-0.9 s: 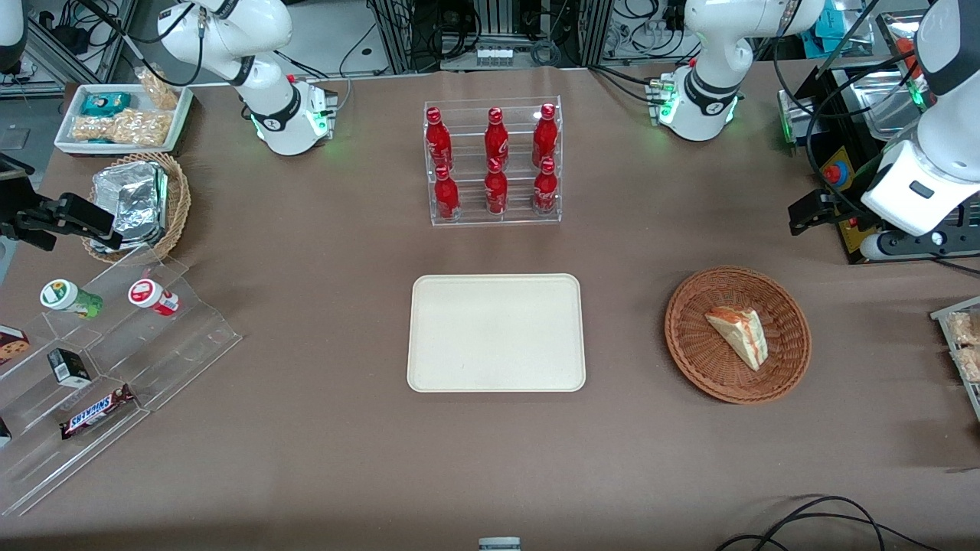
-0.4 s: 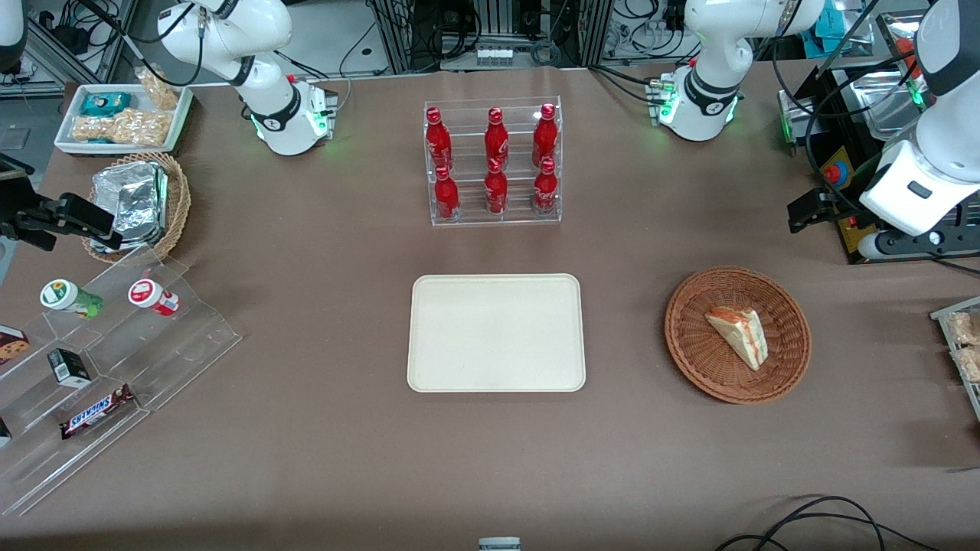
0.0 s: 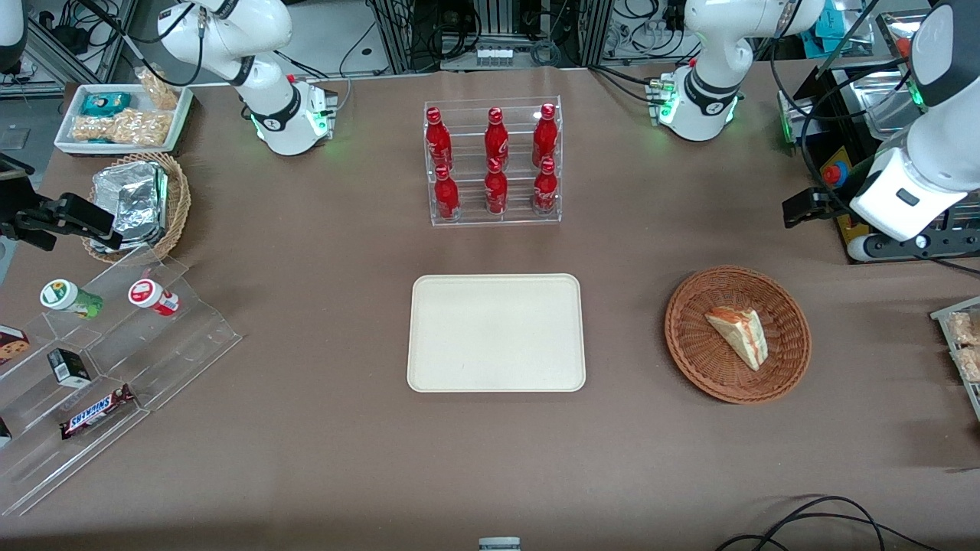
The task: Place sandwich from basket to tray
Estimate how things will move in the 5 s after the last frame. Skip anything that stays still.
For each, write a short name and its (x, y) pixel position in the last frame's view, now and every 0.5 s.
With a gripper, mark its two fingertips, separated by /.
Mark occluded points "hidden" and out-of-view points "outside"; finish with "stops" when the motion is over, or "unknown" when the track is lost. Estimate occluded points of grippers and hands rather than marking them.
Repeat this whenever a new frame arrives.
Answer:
triangular sandwich: (740, 334) (740, 334) (740, 334) (740, 334) (742, 329) (710, 323) (624, 333) (533, 335) (498, 337) stops
gripper: (789, 222)/(849, 218) (774, 239)/(830, 235) (744, 298)/(789, 288) (735, 332)/(765, 304) (735, 328)/(747, 313) (727, 310)/(732, 305) (623, 314)/(629, 312) (535, 316)/(541, 315) (497, 318)/(504, 317) (487, 309)/(519, 305) (568, 295)/(615, 279)

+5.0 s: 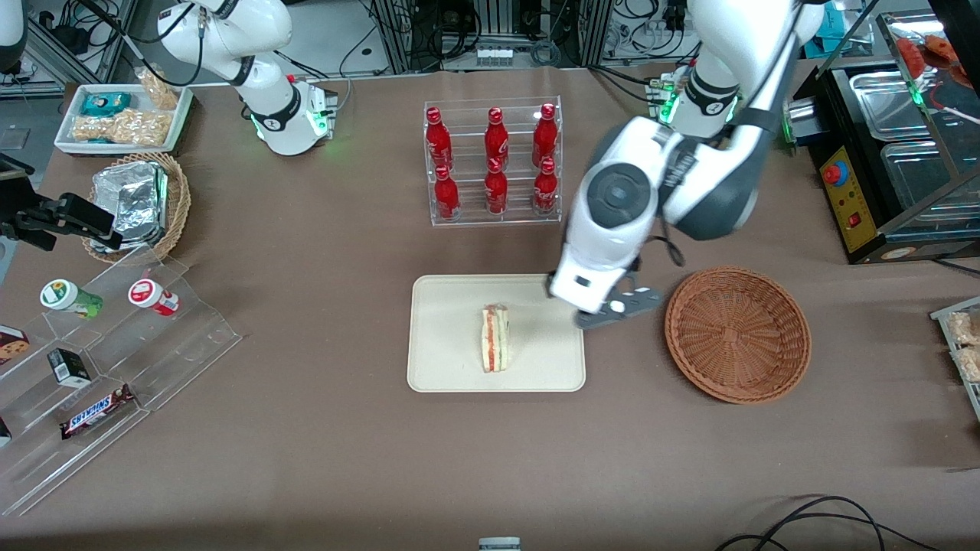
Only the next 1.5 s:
gripper: (562, 294)/(609, 279) (650, 300)/(698, 284) (745, 243)/(798, 235) (794, 227)/(854, 227)

